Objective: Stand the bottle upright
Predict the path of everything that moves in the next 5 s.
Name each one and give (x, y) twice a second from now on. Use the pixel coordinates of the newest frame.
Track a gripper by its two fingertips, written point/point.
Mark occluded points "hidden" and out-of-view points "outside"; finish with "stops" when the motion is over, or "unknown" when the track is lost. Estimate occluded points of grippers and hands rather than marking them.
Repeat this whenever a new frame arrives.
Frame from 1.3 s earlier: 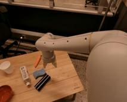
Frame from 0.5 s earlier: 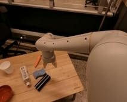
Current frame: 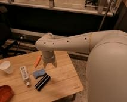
robot's right gripper: (45, 68)/(57, 66) (45, 68)/(57, 66) (40, 72)/(52, 70) (29, 83)/(43, 78) (19, 91)/(33, 84) (19, 90)/(32, 83) (19, 90)/(32, 83) (20, 88)/(33, 82) (22, 88)/(34, 82) (25, 86)/(32, 83) (27, 85)/(30, 83)

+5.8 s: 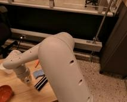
clear plastic bottle with white label: (26, 76) (26, 76) (26, 75) (28, 76) (29, 77) (30, 78) (30, 80) (29, 81) (29, 81) (29, 82) (29, 83)
robot's right gripper: (27, 82)/(30, 80) (27, 80)/(30, 78) (27, 79)/(30, 76) (28, 79)/(31, 76) (30, 80)/(33, 77) (31, 81)/(34, 79) (31, 82)/(34, 79) (30, 83)/(32, 80) (29, 83)/(32, 80) (29, 84)/(32, 80) (25, 92)/(34, 77)

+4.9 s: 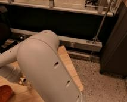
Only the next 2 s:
robot's right gripper: (26, 90)/(34, 78) (24, 94)/(34, 76) (24, 94)/(34, 76) (22, 92)/(33, 75) (15, 87)/(30, 73)

